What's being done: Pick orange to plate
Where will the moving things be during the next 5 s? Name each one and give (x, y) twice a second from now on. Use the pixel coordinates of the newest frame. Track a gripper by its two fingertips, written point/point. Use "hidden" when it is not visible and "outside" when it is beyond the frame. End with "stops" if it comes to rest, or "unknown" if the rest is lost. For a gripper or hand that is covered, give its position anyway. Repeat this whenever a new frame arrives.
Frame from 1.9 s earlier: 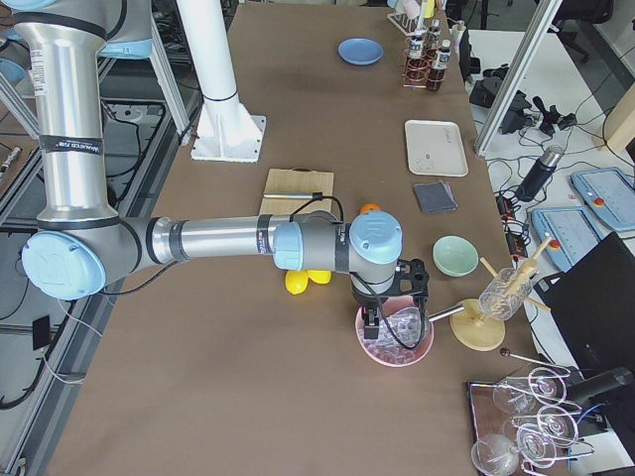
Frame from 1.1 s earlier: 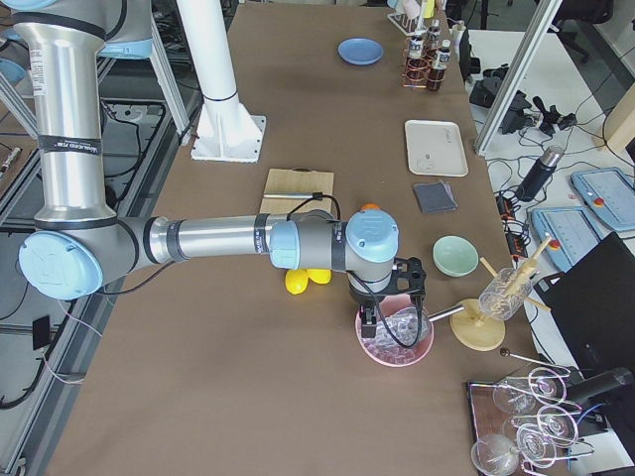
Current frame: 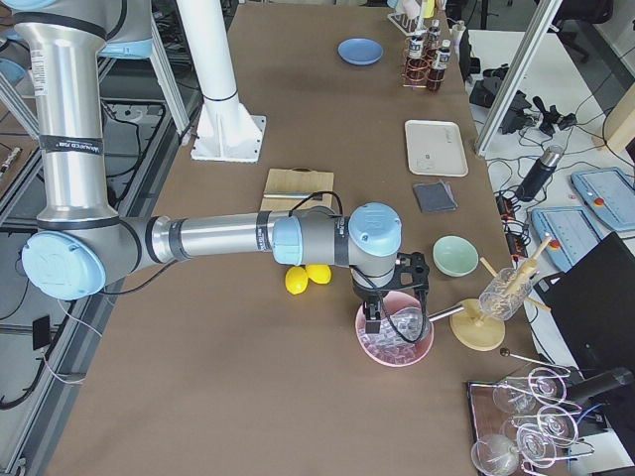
robot's left gripper: outside outside outside outside outside outside outside/(355, 2) (361, 15)/(359, 23) (358, 32)/(357, 38) (355, 37)/(353, 44) (352, 41)/(351, 47)
robot's right gripper: (369, 289)/(371, 325) (369, 287)/(372, 324) (372, 285)/(373, 321) (372, 283)/(373, 320) (373, 281)/(374, 317) (374, 279)/(375, 315) (375, 271)/(378, 306) (378, 262)/(380, 295) (379, 254)/(381, 287) stops

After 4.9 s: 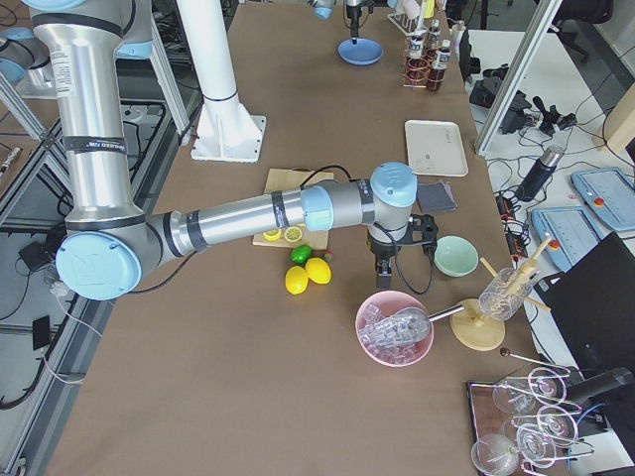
blue plate: (360, 51) (357, 51) (357, 49) (364, 41) (367, 46) (364, 74) (361, 102) (351, 122) (342, 137) stops
orange: hidden hidden hidden hidden (370, 214) (370, 214) (370, 214) (370, 214) (370, 214) (370, 214) (366, 191)
robot's left gripper: (353, 40)/(351, 46) (351, 46)/(351, 48) (352, 44)/(352, 44) (358, 34)/(358, 34) (362, 30)/(362, 30) (359, 52)/(359, 53) (352, 90)/(352, 90) (335, 111)/(335, 111) (333, 114)/(335, 115) (343, 99)/(351, 102) (356, 80)/(363, 83)
robot's right gripper: (379, 252)/(380, 284) (379, 252)/(381, 284) (382, 248)/(384, 280) (392, 233)/(396, 264) (393, 206)/(395, 233) (391, 206)/(394, 230) (383, 198)/(386, 219) (377, 201)/(380, 221) (373, 205)/(376, 225) (368, 205)/(370, 225) (372, 188)/(373, 203)

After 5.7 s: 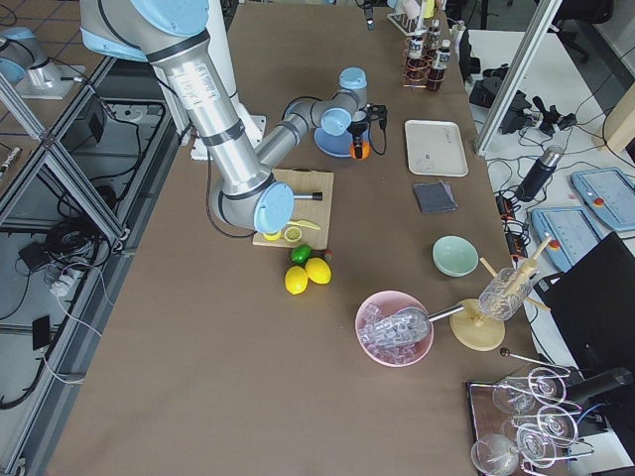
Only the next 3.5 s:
orange: (359, 150) (350, 139) (343, 133) (343, 134) stops
robot's left gripper: (368, 27)/(368, 32) (369, 7)/(369, 13) outside/(364, 5) outside/(362, 3) outside/(359, 4) outside/(349, 4) outside outside
robot's right gripper: (358, 143)/(358, 157) (343, 127)/(343, 140) (342, 129)/(343, 140) (344, 122)/(344, 137) (359, 116)/(358, 134) (378, 183)/(384, 205) (383, 255)/(391, 286) (357, 297)/(358, 332)

